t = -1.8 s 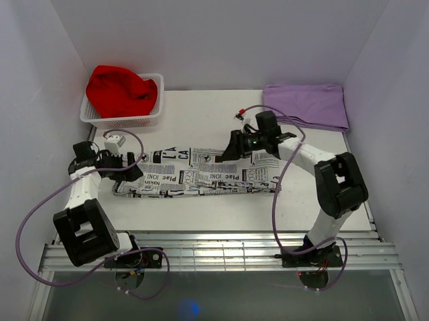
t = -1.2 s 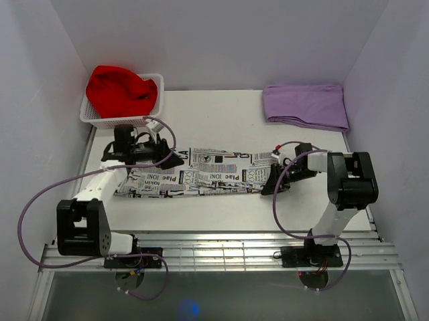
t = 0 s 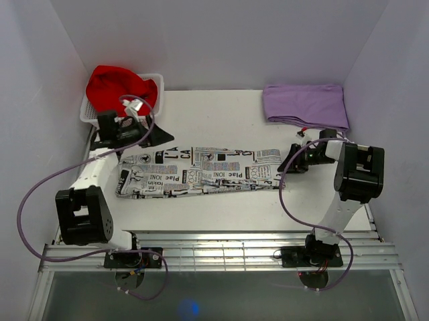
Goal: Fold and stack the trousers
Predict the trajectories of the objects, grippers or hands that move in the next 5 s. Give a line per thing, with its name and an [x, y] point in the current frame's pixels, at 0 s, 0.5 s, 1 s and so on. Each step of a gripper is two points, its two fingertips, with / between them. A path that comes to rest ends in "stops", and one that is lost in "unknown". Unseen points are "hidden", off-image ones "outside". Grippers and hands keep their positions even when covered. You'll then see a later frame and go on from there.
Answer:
newspaper-print trousers: [199, 173] [220, 173] [230, 170] [216, 169] [212, 169] [207, 170] [204, 173] [204, 176] stops
robot's left gripper: [165, 139]/[174, 137] [113, 161]/[126, 155] [149, 176]/[155, 173] [159, 174]/[159, 174] [162, 174]/[162, 174] [165, 176]/[165, 176] [167, 178]/[167, 178] [168, 181]/[168, 181] [168, 180]/[168, 180] [168, 179]/[168, 179] [166, 179]/[168, 176]
robot's right gripper: [277, 170]/[281, 172] [301, 168]/[301, 168] [299, 147]/[299, 148] [248, 140]/[248, 140] [204, 149]/[204, 149] [185, 156]/[185, 156] [173, 163]/[173, 163] [168, 172]/[168, 172] [167, 175]/[167, 175] [164, 176]/[165, 176] [164, 178]/[167, 180]

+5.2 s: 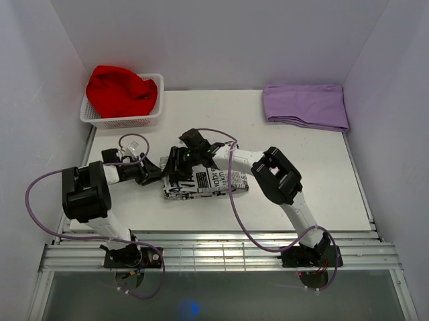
newspaper-print trousers: [204, 177] [205, 175] [206, 174] [206, 170] [206, 166] [207, 164] [207, 163] [207, 163] [205, 162] [205, 161] [207, 159]
robot's left gripper: [161, 177]/[165, 172] [145, 163]/[150, 162] [172, 168]/[178, 165] [173, 161]/[177, 158] [175, 179]/[177, 177] [173, 172]/[178, 170] [199, 139]/[207, 154] [221, 165]/[224, 182] [223, 172]/[225, 187] [223, 177]/[223, 177] [229, 171]/[229, 171]
robot's right gripper: [161, 176]/[170, 180] [179, 148]/[188, 149] [221, 155]/[227, 154] [227, 158]/[233, 157] [224, 186]/[230, 183] [233, 171]/[240, 170] [250, 179]/[260, 180] [245, 176]/[246, 176] [242, 166]/[242, 166] [240, 163]/[244, 168] [242, 161]/[250, 173]

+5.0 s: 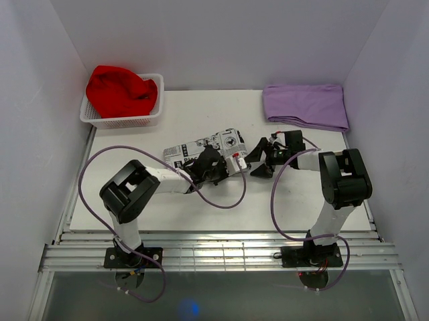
newspaper-print trousers: [207, 159] [212, 156] [213, 155] [214, 156] [214, 156] [221, 148] [231, 118] [246, 96] [254, 81] [261, 75] [267, 73]
robot's left gripper: [228, 172]/[228, 172] [237, 165]/[237, 165] [240, 163]/[240, 163] [240, 165]/[240, 165] [240, 165]/[240, 165] [217, 153]/[228, 165] [199, 155]/[211, 166] [197, 157]/[210, 168] stops
robot's right gripper: [241, 161]/[250, 173] [238, 149]/[243, 163] [239, 152]/[241, 156] [237, 146]/[243, 156] [240, 150]/[241, 151] [243, 138]/[244, 139] [250, 99]/[251, 99] [260, 79]/[262, 79] [263, 64]/[265, 64] [268, 61]/[270, 60] [275, 56]/[277, 55]

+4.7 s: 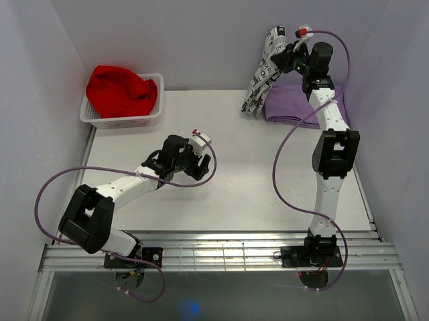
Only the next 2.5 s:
newspaper-print trousers: [265, 72] [269, 74] [290, 94] [294, 100] [296, 103] [298, 104]
robot's left gripper: [197, 159]/[209, 170] [197, 160]/[209, 171] [197, 161]/[209, 172] [196, 161]/[208, 172] [191, 158]/[204, 168] [169, 135]/[186, 139]
robot's right gripper: [272, 57]/[274, 56] [280, 59]/[282, 58] [313, 87]/[315, 87] [321, 102]/[323, 102] [322, 111]/[341, 110] [324, 87]/[344, 81]

